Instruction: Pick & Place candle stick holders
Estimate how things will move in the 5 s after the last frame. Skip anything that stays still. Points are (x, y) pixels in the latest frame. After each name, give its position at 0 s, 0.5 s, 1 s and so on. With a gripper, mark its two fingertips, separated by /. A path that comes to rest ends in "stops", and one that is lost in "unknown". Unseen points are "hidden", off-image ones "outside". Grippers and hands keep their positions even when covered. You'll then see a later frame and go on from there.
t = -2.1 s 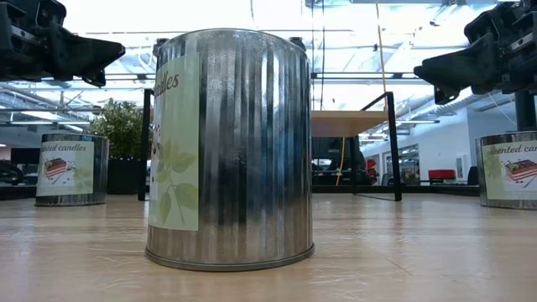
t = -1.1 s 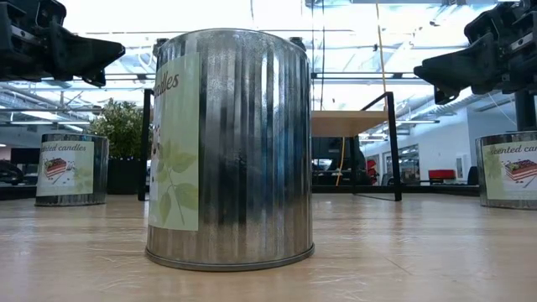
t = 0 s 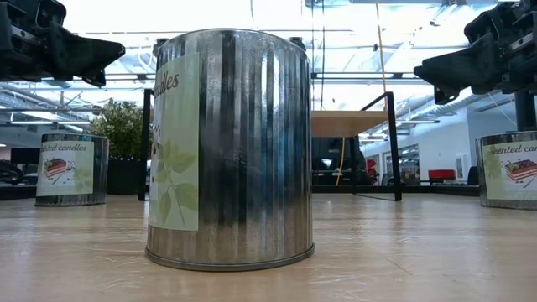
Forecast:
robot's left gripper: (124, 49)/(121, 47) (124, 45)/(121, 43) (122, 52)/(119, 50) (133, 59)/(123, 50) (133, 57)/(123, 48) (130, 39)/(117, 26) (139, 52)/(127, 40) (141, 58)/(129, 45) (141, 59)/(129, 47) (141, 59)/(129, 47) (141, 65)/(129, 54)
robot's right gripper: (427, 76)/(421, 80) (427, 75)/(421, 80) (427, 75)/(421, 80) (428, 37)/(421, 42) (426, 15)/(420, 21) (386, 31)/(376, 43) (326, 58)/(320, 70) (298, 91)/(296, 102) (295, 115)/(297, 121) (283, 126)/(288, 131) (279, 135)/(279, 136)

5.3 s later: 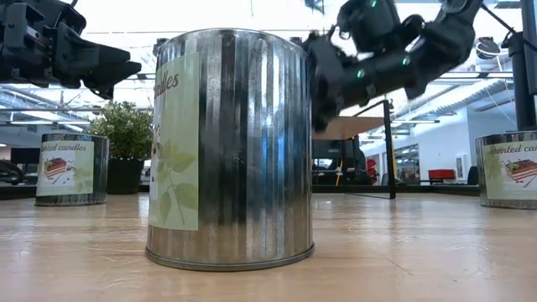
robot's left gripper: (141, 67)/(129, 57) (141, 62)/(129, 52) (141, 62)/(129, 52) (141, 62)/(129, 52) (141, 61)/(129, 50) (127, 54)/(107, 44) outside outside outside outside outside
robot's right gripper: (277, 115)/(278, 115) (303, 39)/(304, 40) (333, 81)/(334, 82) (341, 87)/(342, 87) (340, 87)/(346, 89) (347, 66)/(354, 70) (346, 50)/(351, 57) (344, 41)/(348, 49) (344, 40)/(348, 48) (343, 37)/(345, 45) (343, 35)/(345, 44)

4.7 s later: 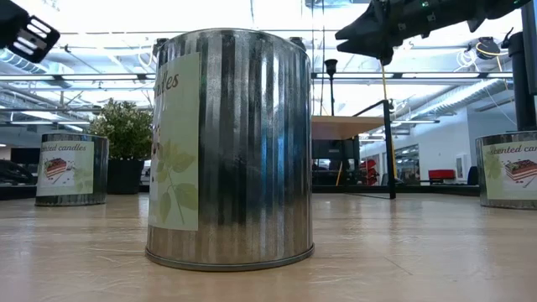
black candlestick holder: hidden hidden hidden hidden hidden hidden hidden (189, 38) (244, 60) (251, 69) hidden
robot's left gripper: outside outside outside outside outside outside (0, 0)/outside outside (254, 46)/(254, 45) (263, 88)/(263, 88) (258, 91)/(258, 90)
robot's right gripper: (343, 35)/(345, 44) (343, 35)/(345, 44) (343, 35)/(345, 44) (343, 36)/(345, 45) (343, 37)/(345, 46) (343, 37)/(345, 46) (343, 37)/(345, 45) (343, 38)/(345, 46) (339, 48)/(341, 56) stops

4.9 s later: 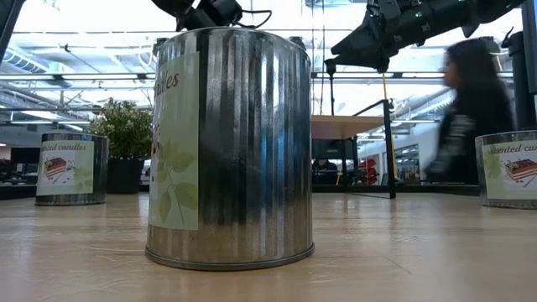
robot's left gripper: (257, 92)/(257, 91) (258, 91)/(259, 90) (257, 93)/(258, 92) (252, 96)/(256, 94) (236, 73)/(238, 68) (233, 51)/(233, 43) (234, 50)/(234, 42) (235, 49)/(235, 41) (231, 52)/(230, 44) (227, 56)/(228, 51) (226, 57)/(226, 52)
robot's right gripper: (339, 49)/(342, 57) (340, 50)/(341, 57) (349, 32)/(342, 42) (349, 33)/(343, 42) (395, 32)/(380, 45) outside outside outside outside outside outside

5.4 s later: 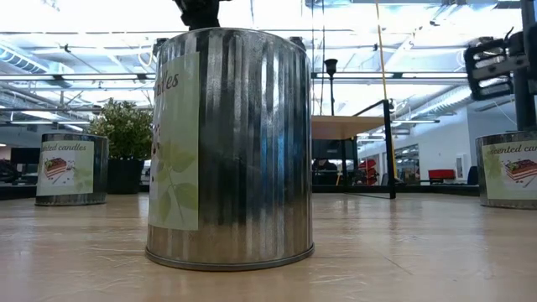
black candlestick holder: hidden hidden hidden hidden hidden hidden hidden (378, 13) (330, 34) (323, 43) (323, 48)
robot's left gripper: (226, 57)/(227, 52) (225, 57)/(227, 51) (226, 57)/(228, 51) (226, 57)/(229, 50) (228, 56)/(231, 49) (227, 56)/(231, 49) (234, 52)/(238, 45) (250, 29)/(253, 21) (300, 16)/outside (316, 55)/(323, 40) (324, 54)/(331, 39)
robot's right gripper: outside outside outside outside outside outside outside outside (323, 8)/(323, 9) (321, 15)/(321, 16) (320, 21)/(320, 22)

